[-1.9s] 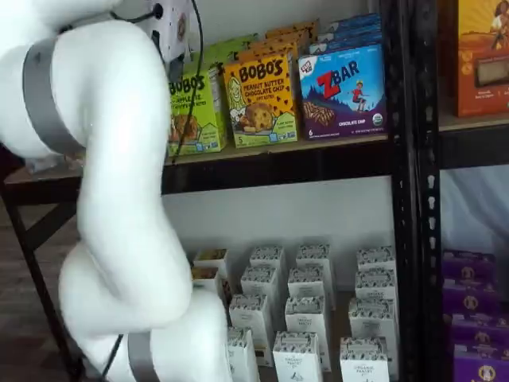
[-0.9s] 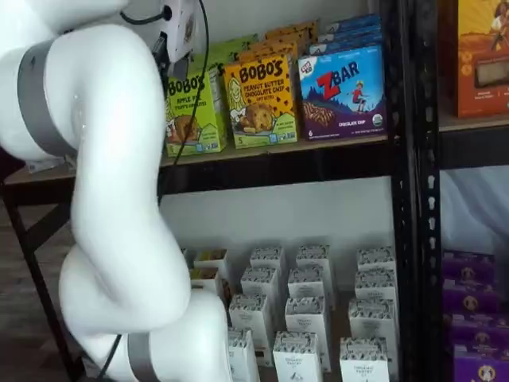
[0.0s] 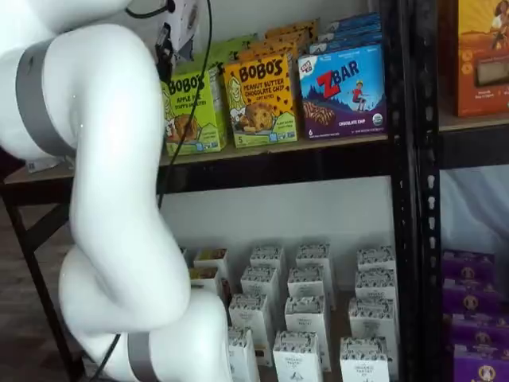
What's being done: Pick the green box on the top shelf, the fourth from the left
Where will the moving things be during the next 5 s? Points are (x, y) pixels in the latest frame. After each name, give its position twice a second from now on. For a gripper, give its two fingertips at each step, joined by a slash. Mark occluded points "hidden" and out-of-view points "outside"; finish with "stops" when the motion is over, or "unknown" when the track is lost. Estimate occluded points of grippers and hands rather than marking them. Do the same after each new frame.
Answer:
white gripper with black fingers: (166, 82)/(177, 70) (172, 83)/(179, 71) (179, 85)/(183, 73) (185, 88)/(188, 77) (186, 90)/(190, 79) (188, 91)/(191, 80) (190, 94)/(193, 83) (193, 97)/(195, 85) (194, 100)/(196, 88) (194, 101)/(196, 90) (194, 102)/(197, 93)

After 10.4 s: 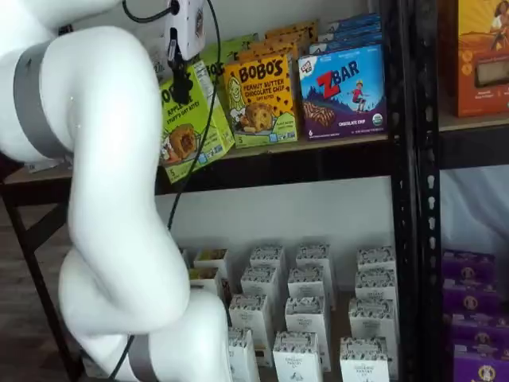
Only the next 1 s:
green Bobo's apple pie box: (190, 120) (192, 125) (192, 133)
white gripper with black fingers: (182, 103)/(188, 97) (185, 107)/(192, 101) (187, 116)/(193, 109)

